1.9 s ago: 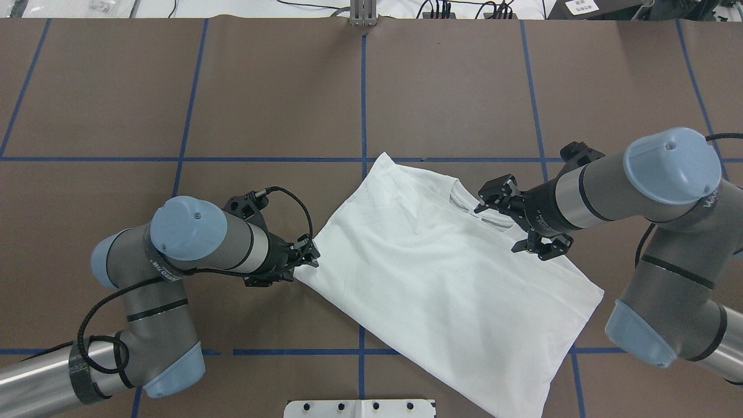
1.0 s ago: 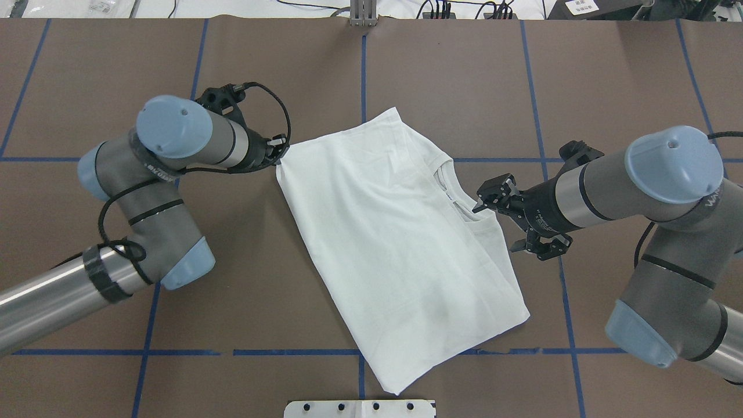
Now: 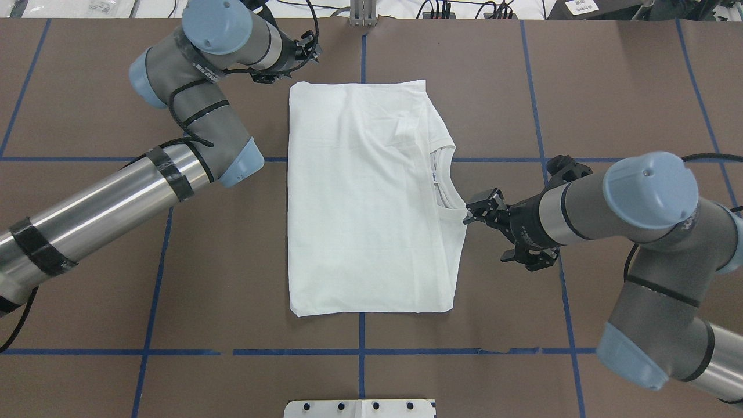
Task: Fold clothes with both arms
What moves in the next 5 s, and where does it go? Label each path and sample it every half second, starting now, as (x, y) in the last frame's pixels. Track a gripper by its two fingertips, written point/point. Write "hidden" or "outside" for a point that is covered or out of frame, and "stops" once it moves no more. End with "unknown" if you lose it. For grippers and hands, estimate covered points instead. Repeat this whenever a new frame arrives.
robot's left gripper: (290, 74)/(312, 62) (273, 86)/(298, 72) (267, 90)/(292, 76) (265, 91)/(290, 77) (257, 96)/(282, 81) (253, 99)/(279, 84) (260, 109)/(285, 93) (295, 224)/(320, 204) (293, 320)/(319, 299) (289, 332)/(315, 312) (290, 329)/(314, 311)
robot's right gripper: (466, 222)/(500, 256) (442, 265)/(473, 298) (429, 277)/(460, 309) (431, 280)/(458, 307) (433, 285)/(452, 304) (438, 285)/(440, 287) (441, 284)/(443, 286) (443, 297)/(446, 299) stops

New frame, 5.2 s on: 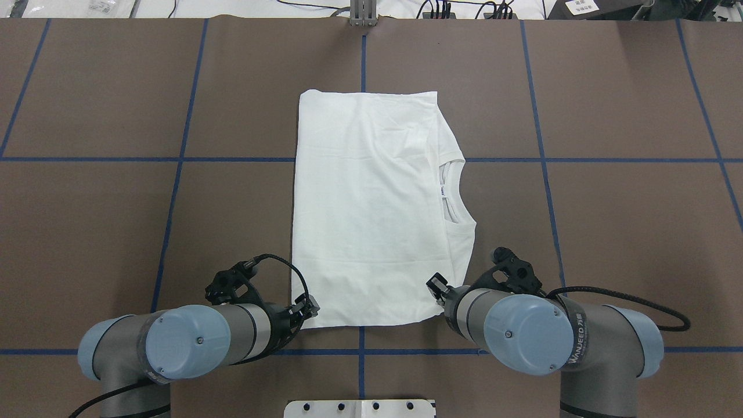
white t-shirt: (377, 209) (377, 210) (377, 228) (377, 246) (376, 243) (375, 213) (374, 202) (371, 196) (369, 190) stops
robot's left gripper: (291, 328)/(314, 310) (301, 318)/(304, 315) (306, 320)/(307, 319) (304, 346)/(305, 345) (310, 288)/(311, 287) (300, 194)/(301, 193) (303, 149)/(304, 149) (281, 117)/(287, 114) (258, 105)/(283, 93) (208, 116)/(235, 115) (59, 113)/(85, 126)
robot's right gripper: (442, 299)/(444, 302) (442, 300)/(444, 302) (440, 309)/(442, 311) (451, 340)/(453, 342) (442, 273)/(444, 276) (435, 194)/(437, 196) (424, 149)/(426, 152) (418, 114)/(431, 125) (478, 77)/(514, 98) (581, 86)/(621, 101) (717, 106)/outside

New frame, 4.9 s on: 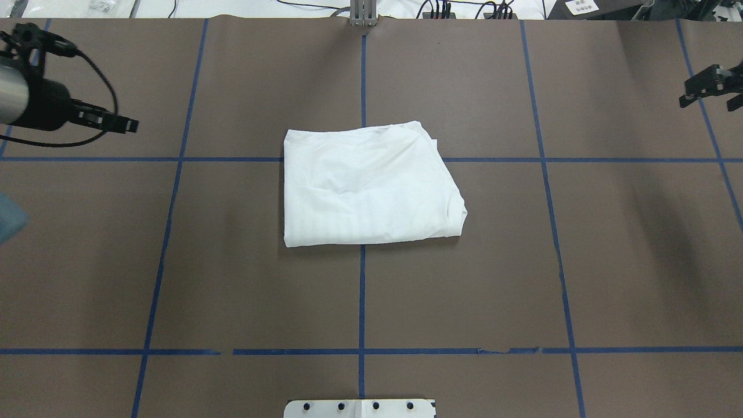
robot's left gripper: (106, 116)/(132, 126) outside outside outside outside outside outside outside outside stops
robot's right gripper: (684, 104)/(728, 107) outside outside outside outside outside outside stops

